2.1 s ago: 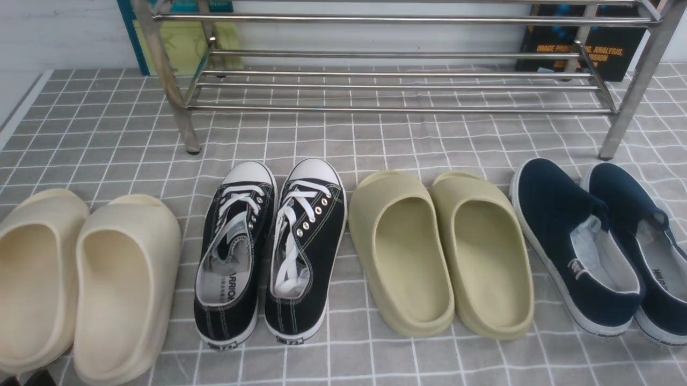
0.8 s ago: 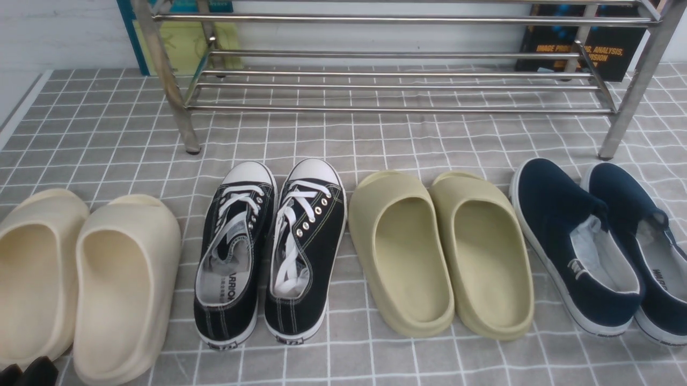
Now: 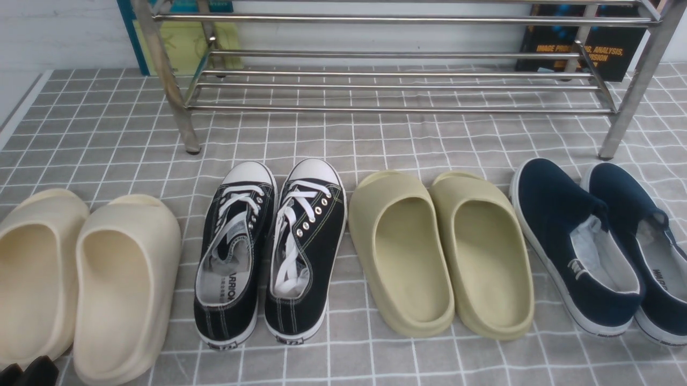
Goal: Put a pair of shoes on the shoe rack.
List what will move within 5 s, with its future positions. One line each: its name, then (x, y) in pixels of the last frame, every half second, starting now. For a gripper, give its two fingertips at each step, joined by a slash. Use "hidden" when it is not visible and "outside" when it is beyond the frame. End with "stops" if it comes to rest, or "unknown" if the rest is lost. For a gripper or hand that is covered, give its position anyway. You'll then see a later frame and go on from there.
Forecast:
black lace-up sneaker: (234, 255) (234, 255) (234, 255) (234, 255) (234, 255) (234, 255) (234, 255) (234, 255) (234, 255) (225, 235) (245, 158)
robot's left gripper: (20, 381)/(48, 374) (20, 381)/(48, 374) (19, 375)/(47, 368) (65, 364)/(69, 347) (75, 350)/(64, 330) (70, 271)/(71, 271) (126, 275)/(129, 275) (164, 287)/(209, 290) (184, 289)/(217, 291) (198, 267)/(198, 267) (215, 148)/(215, 148)

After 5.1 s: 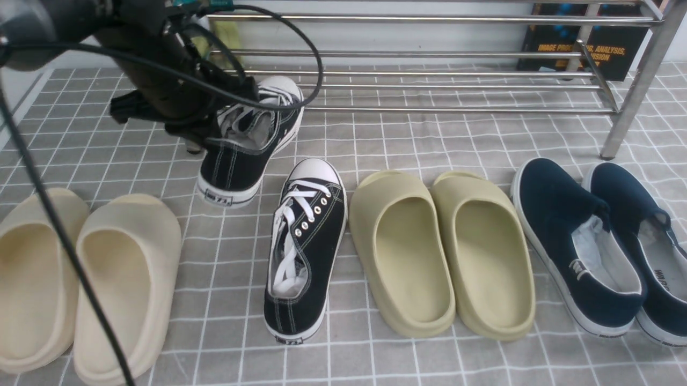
black lace-up sneaker: (251, 140) (264, 100) (272, 82) stops
black lace-up sneaker: (305, 251) (305, 251) (305, 251) (305, 251) (305, 251) (305, 251) (306, 233) (309, 186) (320, 131) (325, 103) (327, 95)
robot's left gripper: (222, 142)/(222, 142) (244, 96)/(244, 96) (244, 80)/(248, 79) (204, 46)/(227, 43) (222, 197)/(248, 199) (267, 275)/(289, 277) (269, 282)/(281, 283) (275, 203)/(275, 203) (312, 153)/(313, 153) (312, 106)/(312, 106) (311, 93)/(315, 91)

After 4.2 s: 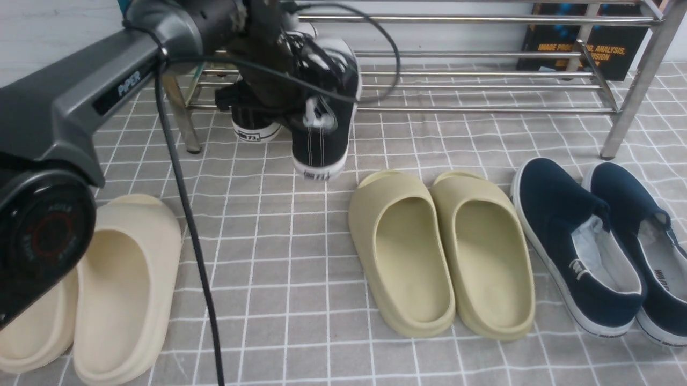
black lace-up sneaker: (324, 108) (326, 100) (328, 91) stops
robot's left gripper: (304, 125)/(304, 125) (319, 115)/(319, 115) (298, 91)/(313, 84) (273, 41)/(281, 39) outside (79, 135)/(79, 135) (24, 268)/(24, 268) (18, 263)/(18, 263) (6, 326)/(6, 326) (32, 385)/(32, 385) outside

